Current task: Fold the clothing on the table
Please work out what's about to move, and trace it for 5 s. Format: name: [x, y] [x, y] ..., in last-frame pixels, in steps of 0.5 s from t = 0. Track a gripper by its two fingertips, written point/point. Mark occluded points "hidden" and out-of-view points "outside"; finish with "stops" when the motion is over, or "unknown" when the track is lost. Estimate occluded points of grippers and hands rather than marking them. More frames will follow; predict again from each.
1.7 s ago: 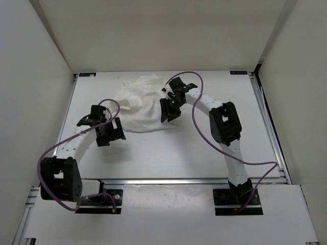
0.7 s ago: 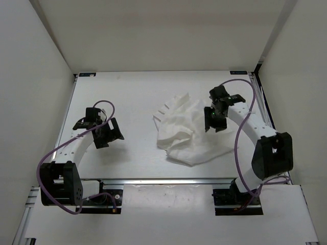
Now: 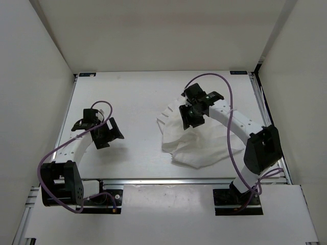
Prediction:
white pleated skirt: [196, 135] [196, 135] [196, 135] [193, 133] [183, 131] [173, 129] [166, 128] [161, 132] [164, 142] [177, 153] [177, 153]
robot's left gripper: [110, 145]/[123, 137] [110, 146]/[123, 138] [111, 146]/[124, 138] [111, 146]/[124, 138] [126, 141]/[137, 134] [136, 139]/[146, 132] [136, 138]/[146, 131] [135, 138]/[145, 131] [134, 139]/[144, 132] [140, 132]/[151, 126] [160, 109]/[170, 109]
robot's right gripper: [184, 129]/[192, 127] [193, 138]/[200, 137] [193, 135]/[198, 134] [189, 126]/[189, 126] [181, 82]/[181, 82] [196, 98]/[196, 98] [175, 123]/[175, 123] [184, 129]/[184, 129] [200, 92]/[200, 92] [200, 141]/[200, 141] [203, 137]/[203, 137]

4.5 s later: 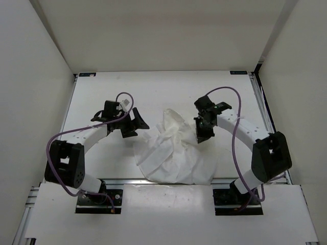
white pleated skirt: [177, 153] [177, 153] [177, 153] [177, 153] [177, 152] [176, 152] [171, 149] [166, 145] stops
robot's left gripper: [138, 134]/[149, 128] [159, 110]/[169, 109] [157, 112]/[169, 113] [155, 115]/[165, 116] [163, 113]/[173, 113] [159, 119]/[168, 120] [144, 109]/[153, 110] [126, 105]/[136, 104] [132, 106]/[141, 104] [130, 115]/[138, 112] [130, 114]/[139, 112]
robot's right gripper: [199, 141]/[199, 141] [203, 137]/[203, 137] [200, 136]/[200, 136] [203, 133]/[203, 133] [202, 133]/[202, 133] [203, 126]/[203, 126] [209, 123]/[209, 123] [212, 129]/[212, 129] [189, 103]/[196, 103] [176, 109]/[182, 109] [179, 113]/[185, 112]

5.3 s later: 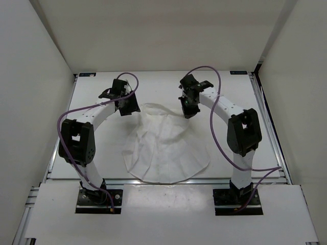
white pleated skirt: [166, 146] [166, 147] [166, 147] [166, 147] [165, 147] [164, 146] [165, 147] [164, 143] [162, 133] [161, 124] [167, 132]
robot's left gripper: [131, 113]/[140, 110] [152, 109]/[162, 107] [147, 110]/[157, 110] [140, 108]/[150, 109] [139, 111]/[147, 113] [140, 105]/[147, 106] [139, 113]/[139, 113] [134, 110]/[134, 110] [135, 89]/[135, 89] [134, 102]/[134, 102] [135, 104]/[135, 104]
robot's right gripper: [186, 119]/[186, 119] [186, 121]/[186, 121] [185, 120]/[185, 120] [185, 119]/[185, 119] [186, 118]/[186, 118] [185, 118]/[185, 118] [190, 114]/[190, 114] [192, 112]/[192, 112] [200, 94]/[200, 94] [199, 111]/[199, 111] [205, 111]/[205, 111]

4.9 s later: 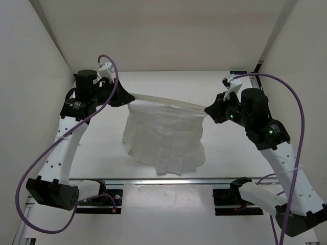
white pleated skirt: [166, 133] [175, 125] [173, 134] [170, 143] [170, 145] [170, 139] [172, 126] [167, 135] [165, 138] [163, 141] [163, 141]
robot's left gripper: [134, 98]/[134, 98] [148, 96]/[148, 96] [136, 60]/[136, 60] [141, 159]/[141, 159] [140, 158]/[140, 158] [140, 139]/[140, 139] [145, 120]/[145, 120] [137, 125]/[137, 125] [140, 130]/[140, 130] [134, 125]/[134, 125] [128, 139]/[128, 139]
robot's right gripper: [205, 109]/[205, 109] [206, 94]/[206, 94] [208, 72]/[208, 72] [203, 158]/[203, 158] [201, 167]/[201, 167] [201, 152]/[201, 152] [202, 132]/[202, 132] [200, 149]/[200, 149] [201, 136]/[201, 136] [197, 129]/[197, 129] [192, 133]/[192, 133]

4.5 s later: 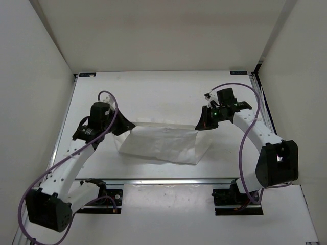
white pleated skirt: [163, 141] [163, 141] [163, 140] [162, 134] [160, 130] [160, 129] [161, 129] [159, 129] [159, 129] [161, 128] [162, 127]
robot's left gripper: [133, 125]/[133, 125] [128, 139]/[128, 139] [128, 133]/[128, 133] [130, 123]/[130, 123] [114, 107]/[126, 98] [137, 131]/[137, 131] [132, 134]/[132, 134] [128, 136]/[128, 136] [129, 137]/[129, 137] [128, 140]/[128, 140] [128, 131]/[128, 131]
robot's right gripper: [196, 129]/[196, 129] [191, 133]/[191, 133] [189, 128]/[189, 128] [189, 121]/[189, 121] [198, 103]/[201, 103] [173, 129]/[173, 129] [175, 126]/[175, 126] [184, 125]/[184, 125] [157, 120]/[157, 120] [159, 136]/[159, 136] [169, 125]/[169, 125]

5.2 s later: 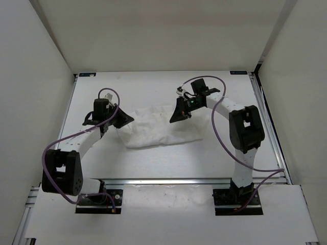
white pleated skirt: [163, 127] [163, 127] [163, 127] [163, 127] [163, 127] [163, 127] [163, 125] [167, 126] [174, 127] [174, 128] [164, 127]
robot's left gripper: [134, 119]/[134, 119] [147, 123]/[147, 123] [140, 122]/[140, 122] [128, 110]/[128, 110] [139, 126]/[139, 126] [134, 136]/[134, 136] [134, 133]/[134, 133] [134, 133]/[134, 133] [153, 139]/[153, 139] stops
robot's right gripper: [170, 122]/[170, 122] [171, 135]/[171, 135] [172, 136]/[172, 136] [180, 125]/[181, 126] [199, 134]/[206, 139] [196, 135]/[204, 140] [194, 127]/[201, 131] [189, 130]/[189, 130] [208, 130]/[208, 130] [190, 108]/[190, 108] [160, 122]/[160, 122]

